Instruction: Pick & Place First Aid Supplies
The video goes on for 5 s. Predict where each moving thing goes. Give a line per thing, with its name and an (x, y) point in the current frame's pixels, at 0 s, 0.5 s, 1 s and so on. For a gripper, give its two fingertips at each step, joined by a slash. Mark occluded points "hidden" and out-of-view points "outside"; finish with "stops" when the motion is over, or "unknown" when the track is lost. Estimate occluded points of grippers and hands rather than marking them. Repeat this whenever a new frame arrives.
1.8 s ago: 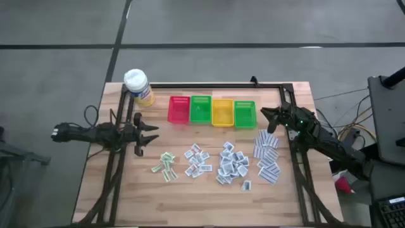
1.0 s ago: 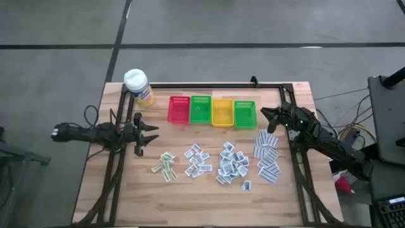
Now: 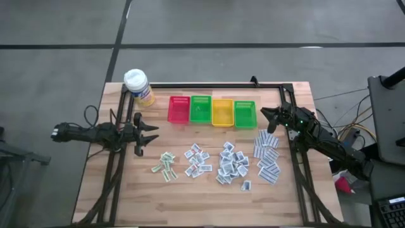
robot's right gripper: (260, 110)/(261, 109) (260, 110)/(261, 108) (260, 110)/(261, 108) (260, 109)/(261, 109) (263, 113)/(263, 112) (271, 126)/(272, 125) (274, 133)/(275, 132) (277, 134)/(279, 134) (274, 137)/(280, 136) (272, 140)/(278, 140) (270, 141)/(277, 142)

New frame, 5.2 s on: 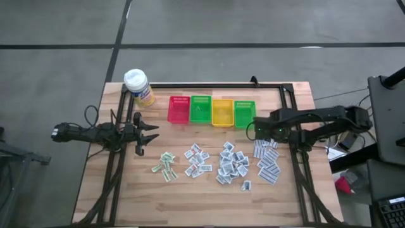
robot's right gripper: (270, 142)/(277, 143) (269, 143)/(275, 144) (267, 145)/(273, 144) (271, 149)/(276, 147) (270, 149)/(274, 147) (271, 149)/(275, 148) (271, 149)/(275, 148) (269, 148)/(271, 147) (270, 147)/(271, 147) (268, 147)/(268, 147) (267, 147)/(267, 147)

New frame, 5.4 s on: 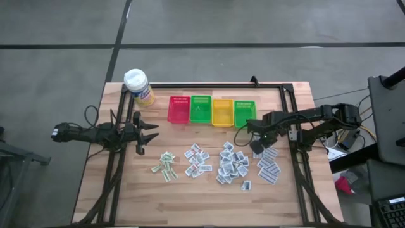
robot's right gripper: (264, 147)/(265, 147) (267, 149)/(271, 145) (267, 149)/(272, 145) (267, 149)/(272, 145) (267, 147)/(270, 145) (268, 146)/(269, 145) (269, 145)/(269, 145) (270, 144)/(270, 144) (264, 137)/(264, 137) (257, 123)/(257, 123) (253, 106)/(253, 106)

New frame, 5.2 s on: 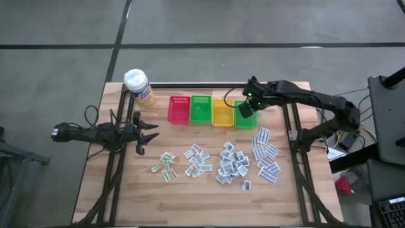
blue and white packet: hidden (261, 113) hidden hidden (259, 115) (260, 115) (261, 116) (265, 120) (268, 124) stops
robot's right gripper: (252, 105)/(252, 105) (259, 106)/(259, 106) (265, 116)/(268, 115) (258, 116)/(265, 116) (258, 106)/(264, 110) (260, 106)/(264, 112) (260, 109)/(262, 116) (261, 114)/(263, 120) (272, 119)/(275, 125) (270, 120)/(276, 124) (270, 121)/(275, 126)

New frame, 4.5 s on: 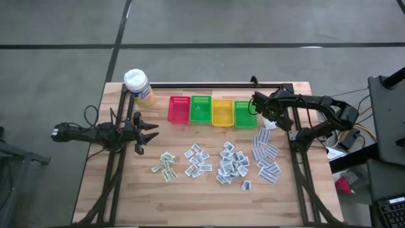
blue and white packet: (270, 123) (269, 123) (269, 124) (270, 124) (270, 125) (270, 125) (273, 125) (273, 125) (267, 115) (259, 104) (249, 92)
robot's right gripper: (270, 120)/(276, 124) (270, 121)/(275, 126) (270, 124)/(275, 128) (269, 122)/(275, 127) (273, 124)/(278, 129) (273, 126)/(278, 130) (274, 127)/(276, 128) (275, 127)/(275, 127) (272, 120)/(272, 120) (257, 99)/(257, 99) (247, 87)/(247, 87)

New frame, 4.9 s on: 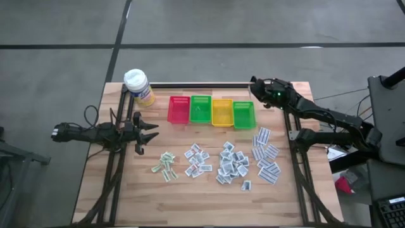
blue and white packet: (250, 92) (246, 89) (244, 87) (243, 91) (242, 103) (246, 108) (247, 109) hidden hidden hidden (244, 112)
robot's right gripper: (249, 88)/(249, 88) (243, 83)/(243, 83) (241, 83)/(241, 83) (240, 87)/(240, 87) (239, 101)/(239, 101) (244, 106)/(244, 106) (248, 103)/(248, 103) (254, 96)/(254, 96) (247, 100)/(247, 100) (245, 99)/(245, 99) (247, 107)/(247, 107)

